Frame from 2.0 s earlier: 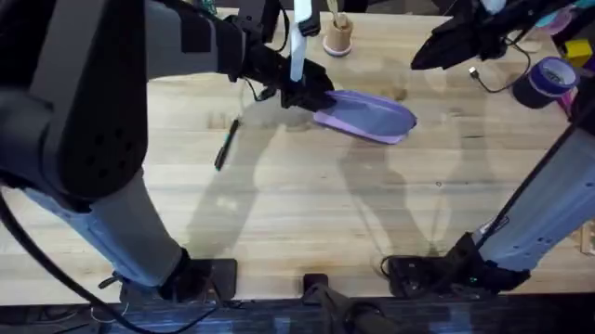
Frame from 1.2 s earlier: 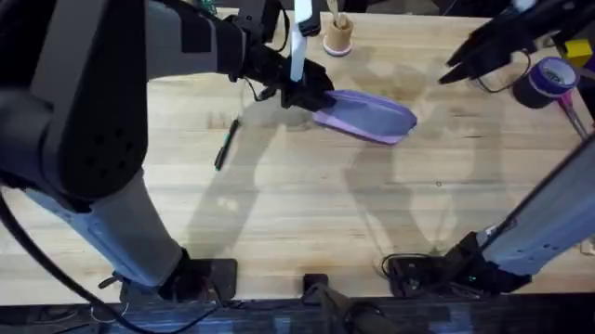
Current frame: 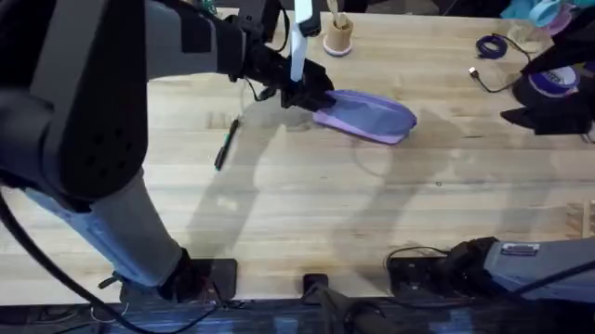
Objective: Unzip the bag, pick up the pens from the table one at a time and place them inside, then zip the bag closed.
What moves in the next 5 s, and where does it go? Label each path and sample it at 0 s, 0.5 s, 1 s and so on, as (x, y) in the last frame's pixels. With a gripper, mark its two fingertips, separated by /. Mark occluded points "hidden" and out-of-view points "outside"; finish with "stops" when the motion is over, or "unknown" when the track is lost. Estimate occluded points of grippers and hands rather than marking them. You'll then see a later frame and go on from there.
purple zippered pencil bag: (365, 117) (365, 117) (365, 117) (365, 117) (365, 117) (365, 117) (365, 117) (369, 113) (377, 107) (385, 101) (381, 102)
robot's right gripper: (505, 112)/(522, 73) (466, 125)/(468, 87) (451, 123)/(450, 85) (439, 134)/(434, 99) (424, 141)/(417, 107) (412, 137)/(406, 114) (409, 125)/(409, 124) (416, 118)/(416, 118) (429, 102)/(429, 102) (439, 92)/(439, 92) (451, 78)/(451, 78)

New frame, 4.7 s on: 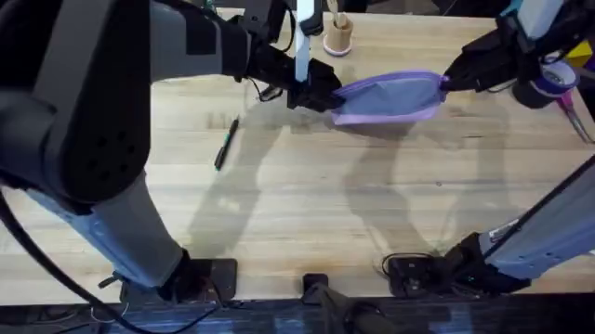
purple zippered pencil bag: (388, 98) (377, 105) (368, 110) stops
robot's right gripper: (444, 85)/(444, 85) (452, 78)/(452, 78) (457, 99)/(456, 71) (464, 103)/(462, 70) (459, 108)/(455, 77) (450, 108)/(443, 74) (426, 127)/(419, 95) (416, 124)/(410, 99) (413, 111)/(413, 110) (419, 111)/(419, 111) (429, 102)/(429, 102)

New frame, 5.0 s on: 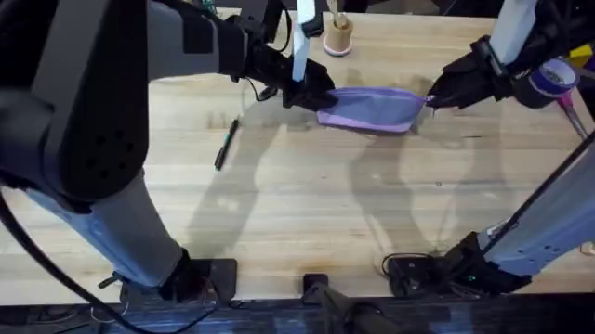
robot's left gripper: (338, 97)/(338, 97) (336, 96)/(336, 96) (333, 94)/(333, 95) (333, 94)/(333, 95) (333, 94)/(333, 94) (333, 87)/(335, 101) (330, 75)/(335, 110) (296, 27)/(312, 70) (285, 22)/(304, 66) stops
robot's right gripper: (429, 102)/(429, 102) (407, 101)/(407, 101) (381, 91)/(381, 91) (347, 85)/(347, 85) (341, 87)/(340, 81) (367, 92)/(364, 61) (391, 93)/(386, 61) (401, 53)/(400, 10) (390, 40)/(390, 40) (392, 44)/(392, 44) (392, 84)/(392, 84)

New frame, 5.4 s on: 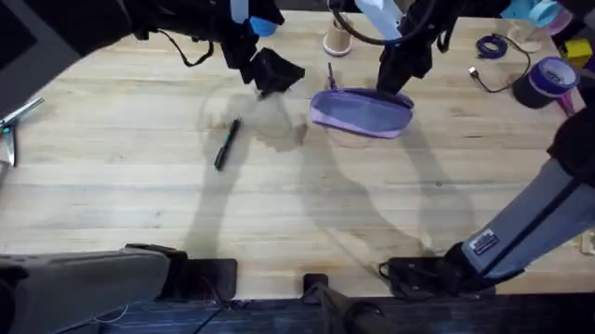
robot's left gripper: (285, 22)/(304, 66) (285, 22)/(304, 66) (285, 22)/(304, 66) (285, 22)/(304, 66) (285, 22)/(304, 66) (265, 40)/(290, 77) (220, 88)/(255, 112) (210, 101)/(249, 121) (205, 100)/(244, 121) (214, 124)/(248, 141) (216, 127)/(248, 144)
robot's right gripper: (377, 93)/(377, 93) (370, 101)/(370, 100) (365, 105)/(365, 105) (363, 121)/(366, 92) (364, 120)/(368, 90) (385, 95)/(398, 56) (420, 71)/(456, 33) (437, 64)/(480, 27) (429, 64)/(469, 30) stops

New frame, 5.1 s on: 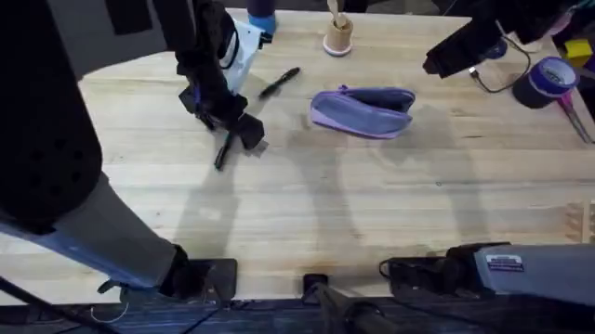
black pen with green accents: (227, 144) (227, 144) (220, 142) (244, 118) (324, 54) (396, 62) (392, 89) (374, 100) hidden hidden hidden
robot's left gripper: (216, 127)/(248, 144) (218, 128)/(240, 140) (229, 133)/(229, 133) (242, 116)/(242, 116) (338, 46)/(338, 46) (412, 55)/(412, 55) (408, 85)/(408, 85) (369, 100)/(369, 100) (359, 81)/(366, 117) (360, 66)/(370, 102) outside/(311, 31)
robot's right gripper: (428, 64)/(467, 30) (428, 64)/(467, 30) (428, 64)/(467, 30) (457, 46)/(511, 19) (548, 16)/outside (556, 22)/outside stops

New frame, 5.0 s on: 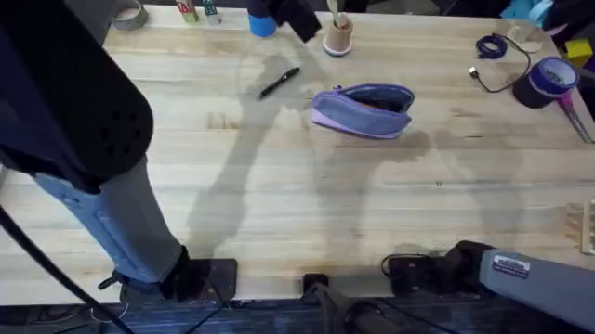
black pen with blue accents: (279, 83) (279, 83) (279, 83) (279, 83) (279, 83) (279, 83) (275, 79) (285, 59) (330, 36) (402, 49) (395, 76)
robot's left gripper: outside/(311, 31) (257, 9)/(288, 34) (261, 34)/(290, 53) (268, 66)/(293, 82) (270, 68)/(295, 85) (269, 70)/(293, 90) (283, 81)/(283, 81) (281, 51)/(281, 51) (335, 33)/(335, 33) (403, 48)/(403, 48) (406, 78)/(406, 78)

